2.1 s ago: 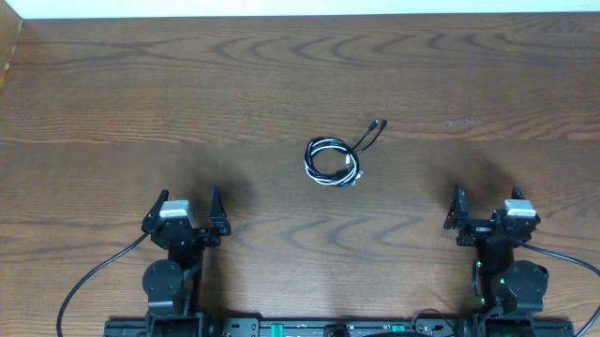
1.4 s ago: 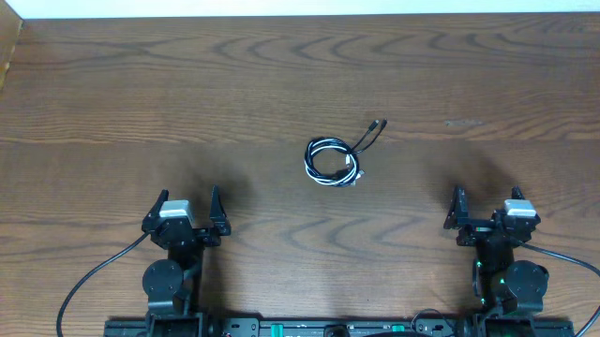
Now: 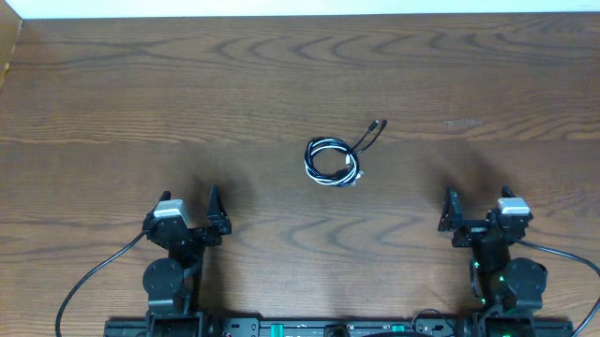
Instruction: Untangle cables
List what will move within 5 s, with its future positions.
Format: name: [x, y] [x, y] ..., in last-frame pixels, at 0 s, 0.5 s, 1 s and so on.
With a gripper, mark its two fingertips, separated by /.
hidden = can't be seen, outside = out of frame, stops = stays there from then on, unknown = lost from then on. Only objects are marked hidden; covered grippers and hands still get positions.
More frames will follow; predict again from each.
black cable: [337, 156] [337, 156] [337, 156] [337, 156] [337, 156] [337, 153] [346, 140] [358, 138] [365, 145] [363, 137] [356, 124]
white cable: [334, 164] [334, 164] [334, 164] [334, 164] [334, 163] [335, 160] [342, 150] [356, 149] [364, 155] [361, 146] [353, 131]
robot's left gripper: [172, 193]/[216, 189] [185, 175]/[230, 176] [212, 131]/[256, 136] [274, 112]/[315, 122] [299, 138]/[325, 142] [306, 146]/[319, 148] [318, 139]/[319, 139] [343, 127]/[345, 128] [349, 130]/[351, 130] [355, 124]/[356, 124] [355, 91]/[356, 91]
robot's right gripper: [448, 189]/[499, 188] [424, 194]/[470, 181] [430, 159]/[477, 151] [423, 136]/[465, 131] [422, 142]/[458, 143] [422, 145]/[459, 146] [422, 144]/[459, 145] [419, 123]/[437, 127] [368, 122]/[372, 123] [346, 124]/[347, 125] [337, 128]/[337, 128]

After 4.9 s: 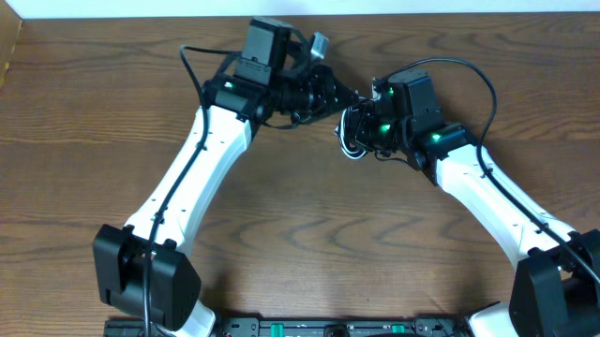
black cable: [360, 125] [341, 117] [326, 136] [291, 154] [284, 158] [284, 158] [285, 156] [280, 154] [298, 159] [302, 162] [331, 166]
white cable: [355, 134] [344, 122] [337, 165] [302, 168] [295, 168] [295, 168] [296, 167] [292, 148] [313, 133] [315, 132] [343, 138]
robot's left gripper: [356, 102]/[358, 101] [319, 53]/[320, 52] [304, 99]/[305, 98] [267, 130]/[295, 123] [273, 155]/[300, 158] [278, 160]/[293, 164] [281, 164]/[283, 164] [297, 125]/[298, 125] [315, 106]/[316, 105] [319, 104]/[320, 103] [312, 102]/[313, 101]
robot's right gripper: [337, 128]/[337, 128] [349, 144]/[349, 144] [370, 179]/[370, 179] [371, 182]/[378, 183] [367, 180]/[383, 183] [365, 181]/[384, 184] [354, 169]/[378, 172] [330, 145]/[349, 148] [328, 139]/[346, 145] [308, 141]/[326, 140] [344, 160]/[344, 160]

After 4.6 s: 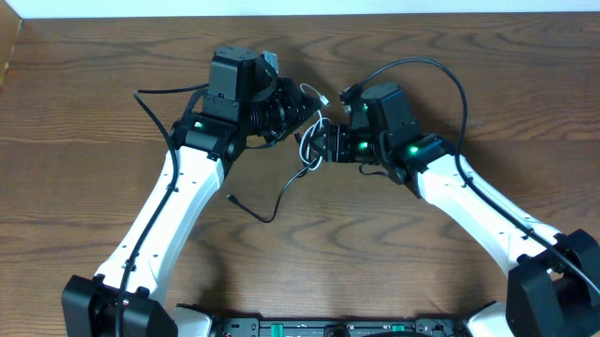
black cable: [302, 162] [339, 167] [376, 171] [402, 176] [386, 181] [370, 185] [364, 187] [364, 188] [366, 189] [370, 190] [372, 191]
white cable: [314, 133] [350, 140] [386, 146] [410, 153] [382, 159] [354, 164] [344, 167] [345, 167] [347, 168] [352, 169] [355, 169]
robot's left gripper: [319, 104]/[320, 103] [306, 103]/[307, 102] [257, 137]/[260, 136] [217, 140]/[231, 135] [220, 140]/[234, 135] [225, 140]/[238, 135] [286, 156]/[299, 153] [314, 179]/[326, 172] [323, 177]/[334, 170] [323, 179]/[335, 173] [326, 177]/[338, 173]
robot's right gripper: [312, 141]/[327, 142] [356, 162]/[356, 162] [384, 166]/[384, 166] [448, 147]/[448, 147] [392, 165]/[394, 164] [326, 160]/[355, 156] [365, 133]/[392, 137] [367, 136]/[394, 139] stops

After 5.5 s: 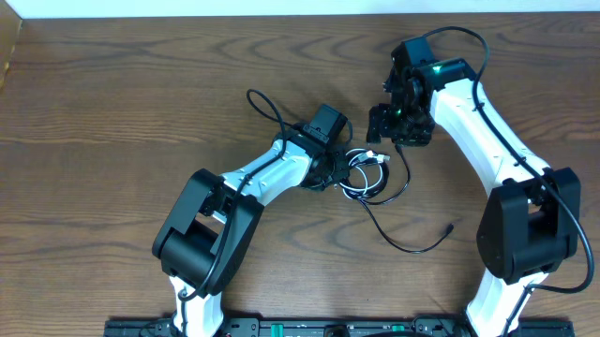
black cable: [378, 192] [375, 191] [371, 191] [371, 191] [380, 191] [394, 190] [387, 191] [387, 179] [384, 173] [385, 166] [380, 156]
white cable: [363, 173] [358, 172] [353, 170] [352, 170] [363, 169] [376, 169] [366, 170] [363, 164] [363, 157] [362, 149] [366, 144]
robot's left gripper: [337, 178]/[338, 177] [328, 147]/[329, 146] [331, 165]/[333, 164] [330, 181]/[339, 177] [336, 182]/[344, 177] [354, 174]/[355, 173] [346, 163]/[348, 163] [341, 134]/[342, 134] [342, 133]/[343, 133] [312, 114]/[313, 114] [268, 121]/[276, 118]
robot's right gripper: [369, 140]/[397, 142] [353, 139]/[379, 139] [358, 134]/[383, 136] [369, 133]/[396, 137] [370, 135]/[398, 138] [373, 136]/[402, 139] [367, 135]/[391, 137] [352, 135]/[371, 136] [345, 149]/[364, 148] [386, 152]/[386, 152] [373, 143]/[373, 143]

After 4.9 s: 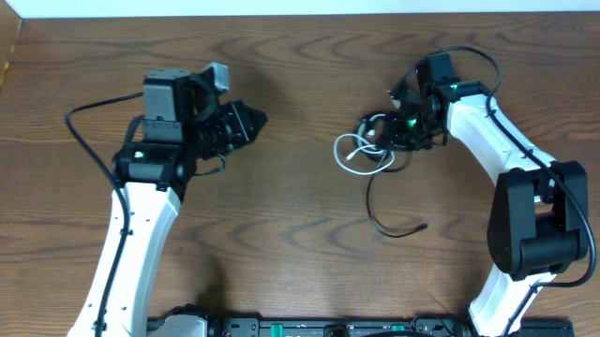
black cable: [382, 159] [367, 134] [378, 141] [382, 160] [366, 176] [367, 179] [376, 188] [376, 188] [376, 188] [376, 188] [367, 186]
white cable: [367, 146] [359, 132] [364, 139] [348, 139] [329, 139] [346, 152] [367, 179] [367, 179] hidden hidden [361, 175]
robot's left gripper: [262, 116]/[263, 115] [301, 137]/[327, 134] [334, 144]/[336, 144] [294, 114]/[295, 114] [246, 111]/[248, 111] [238, 144]/[272, 143] [303, 130]/[337, 149] [382, 149]/[409, 176] [392, 170]/[414, 189] [385, 171]/[405, 187] [397, 186]/[398, 187]
robot's right gripper: [382, 145]/[382, 145] [369, 126]/[369, 126] [373, 132]/[373, 132] [403, 136]/[410, 137] [400, 138]/[409, 140] [389, 134]/[414, 140] [422, 124]/[445, 134] [429, 126]/[451, 137] [430, 128]/[452, 139] stops

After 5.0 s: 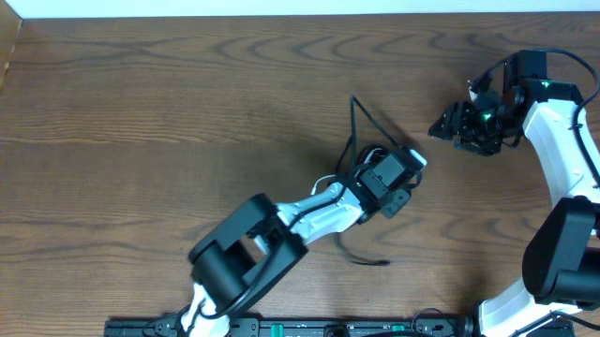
black cable: [367, 186] [368, 187] [340, 180] [330, 180] [316, 178] [309, 180] [309, 180] [308, 178] [325, 160] [330, 157] [331, 157]
white cable: [361, 175] [370, 178] [339, 171] [323, 170] [305, 169] [303, 168] [304, 167] [307, 166] [333, 152] [342, 153] [342, 154]
robot's left gripper: [397, 186]/[398, 187] [375, 148]/[376, 148] [360, 144]/[361, 144] [343, 120]/[344, 120] [340, 115]/[341, 115] [290, 144]/[310, 140] [277, 169]/[290, 166] [284, 168]/[287, 167] [308, 138]/[309, 138] [320, 136]/[322, 136] [321, 136]/[322, 136]
robot's right gripper: [431, 132]/[453, 143] [404, 125]/[420, 133] [372, 130]/[384, 133] [359, 133]/[377, 137] [350, 137]/[369, 141] [368, 136]/[390, 142] [371, 140]/[394, 146] [372, 142]/[395, 148] [360, 132]/[377, 135] [350, 119]/[365, 120] [326, 141]/[342, 141]

